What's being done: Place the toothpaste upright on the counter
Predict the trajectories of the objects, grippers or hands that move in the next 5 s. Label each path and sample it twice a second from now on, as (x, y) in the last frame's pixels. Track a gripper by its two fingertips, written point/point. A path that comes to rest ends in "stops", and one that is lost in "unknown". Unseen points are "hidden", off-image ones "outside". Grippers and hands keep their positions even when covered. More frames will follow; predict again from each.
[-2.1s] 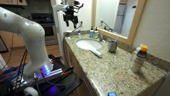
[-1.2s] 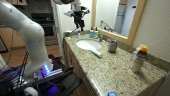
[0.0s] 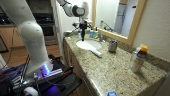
gripper: (83, 41)/(83, 38) (88, 44)/(90, 41) (88, 46)/(93, 43) (89, 47)/(94, 44) (92, 47)/(97, 44) (91, 48)/(96, 45) (89, 49)/(94, 47) (89, 51)/(95, 48) (89, 51)/(93, 49) (91, 50)/(94, 49) (91, 50)/(94, 49)

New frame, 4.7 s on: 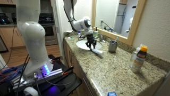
white toothpaste tube: (97, 51) (96, 52) (93, 50) (95, 46) (95, 44) (95, 42) (96, 44) (97, 46) stops
gripper: (91, 50)/(94, 49) (90, 49)/(92, 48) (87, 44)/(88, 44) (91, 40)/(92, 39) (89, 37)/(90, 36) (92, 35)/(93, 34) (95, 33)/(96, 33) (97, 38)/(98, 38) (98, 40)/(99, 40) (98, 41)/(99, 40) (93, 44)/(100, 42)

